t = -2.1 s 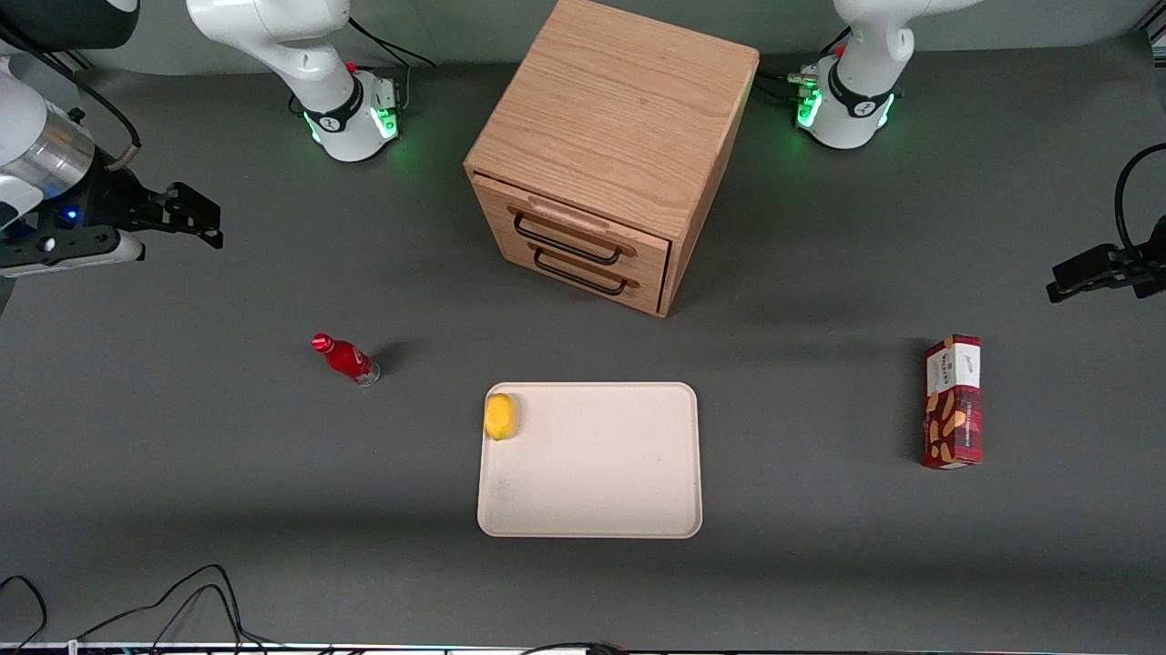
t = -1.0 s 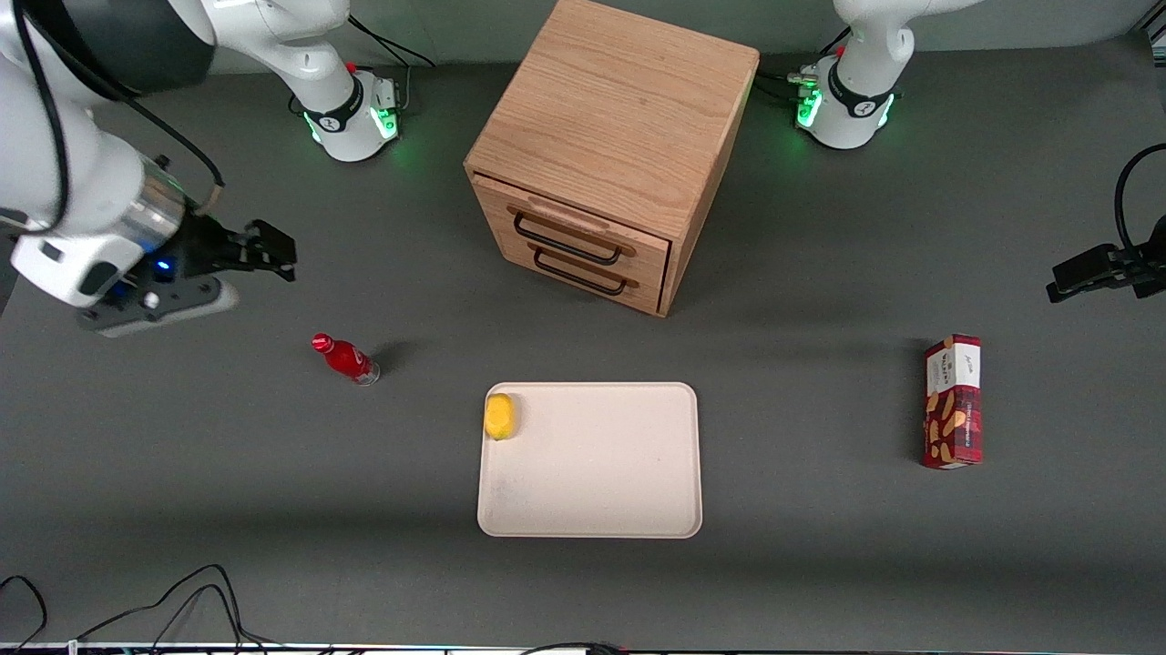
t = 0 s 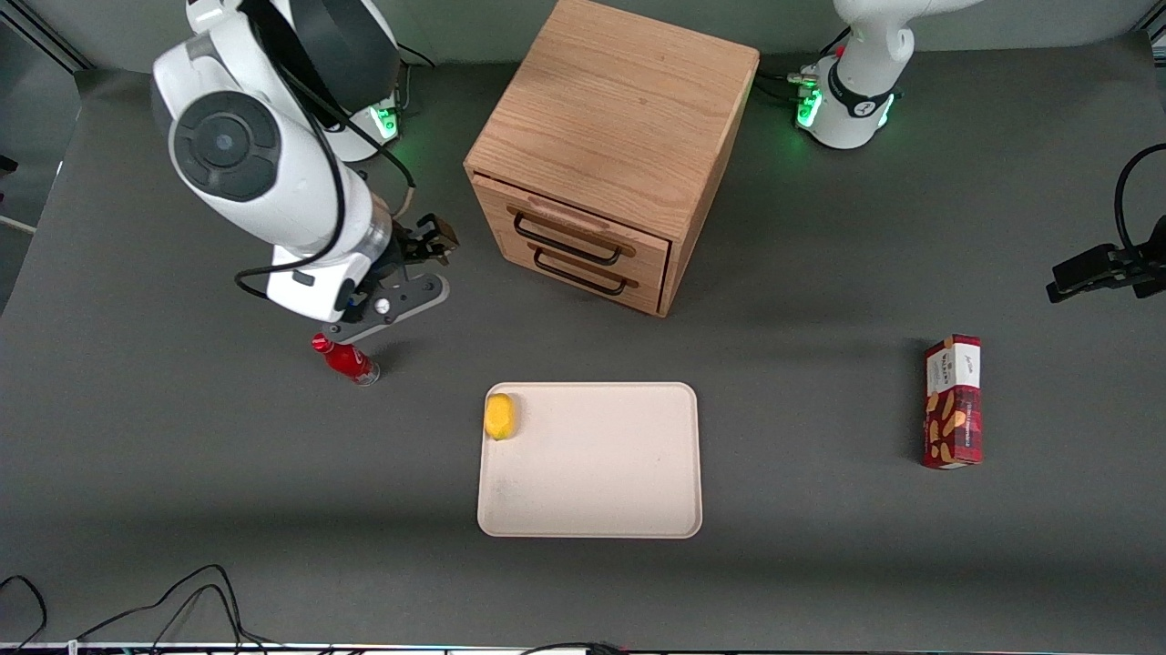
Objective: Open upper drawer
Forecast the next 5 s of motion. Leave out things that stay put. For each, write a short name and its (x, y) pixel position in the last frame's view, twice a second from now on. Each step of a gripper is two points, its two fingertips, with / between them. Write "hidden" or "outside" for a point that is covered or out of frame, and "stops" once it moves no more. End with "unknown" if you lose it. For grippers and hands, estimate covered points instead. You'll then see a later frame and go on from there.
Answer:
gripper: (378, 288)/(441, 259) (477, 264)/(532, 232) (506, 273)/(555, 236) (517, 286)/(559, 243) (522, 287)/(561, 243) (524, 285)/(562, 241) (520, 285)/(557, 240) (511, 287)/(547, 241) (520, 277)/(555, 231) stops

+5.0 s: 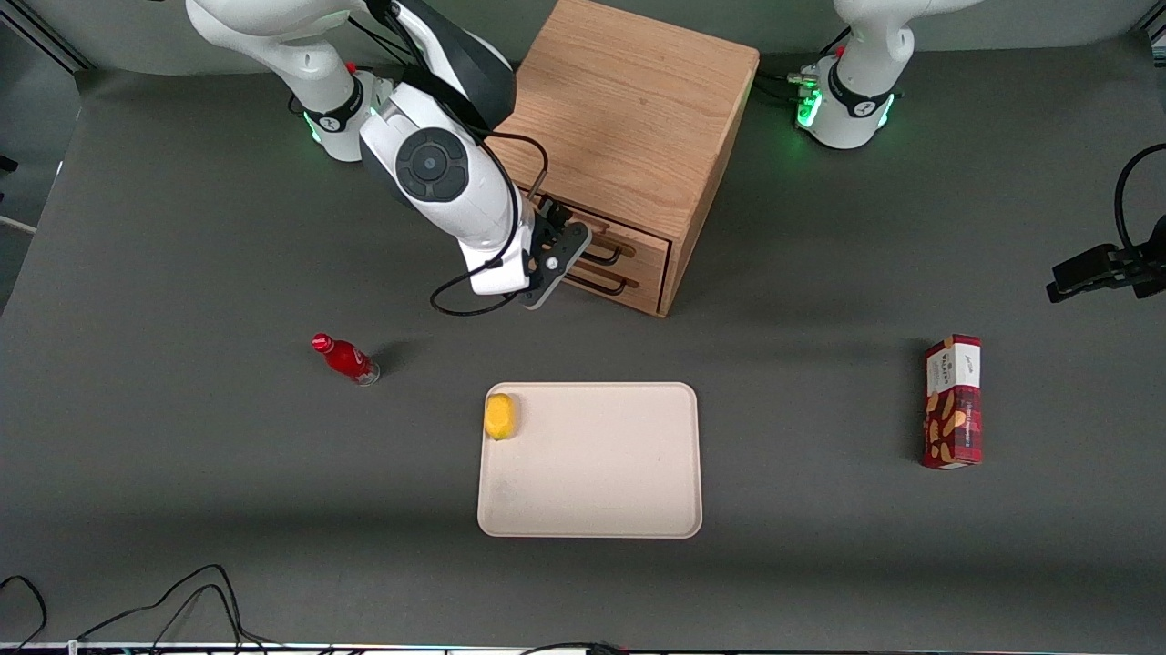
wooden upper drawer with black handle: (603, 160) (598, 172) (593, 184) (583, 206) (574, 226) (568, 239) (563, 250) (559, 261) (555, 269) (551, 278) (544, 288)
gripper: (526, 281)/(561, 236) (529, 291)/(564, 246) (520, 307)/(555, 263) (506, 336)/(543, 293) (497, 353)/(534, 310) (484, 368)/(522, 324) (466, 380)/(506, 336) (465, 389)/(505, 345) (464, 396)/(503, 353) (456, 405)/(497, 362) (447, 412)/(488, 370)

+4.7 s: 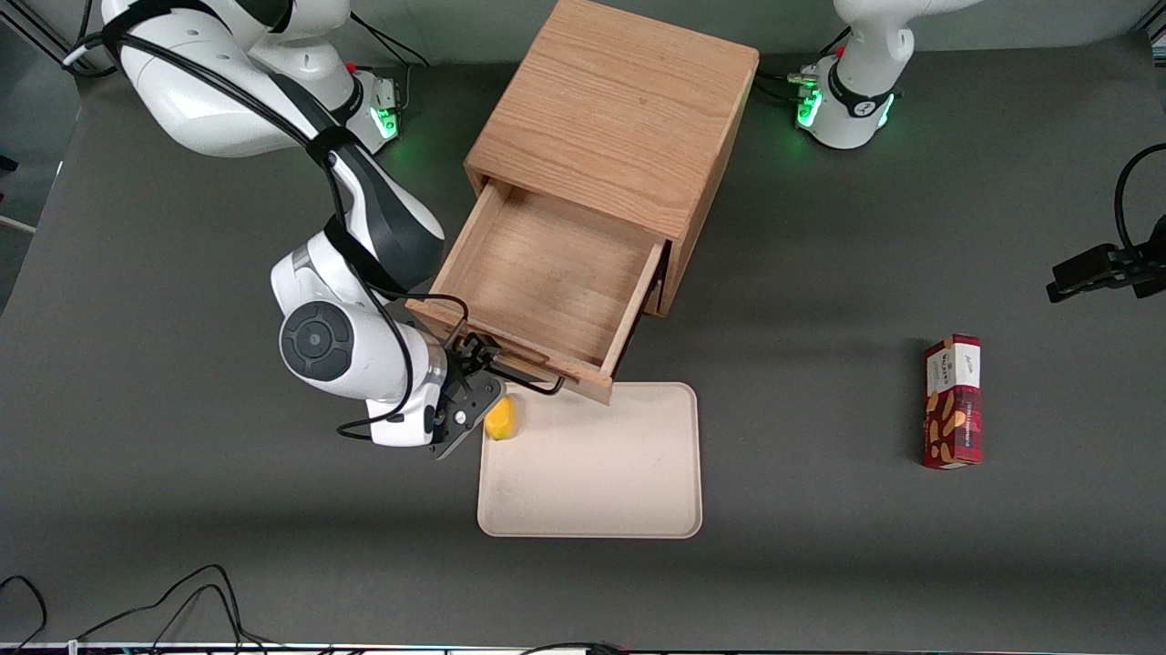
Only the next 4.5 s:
gripper: (452, 408)/(493, 365) (442, 415)/(484, 374) (440, 418)/(482, 377) (441, 412)/(483, 371) (435, 408)/(477, 366) (417, 390)/(461, 346) (365, 332)/(415, 289) (250, 246)/(316, 219) (162, 233)/(226, 228) (147, 236)/(210, 236)

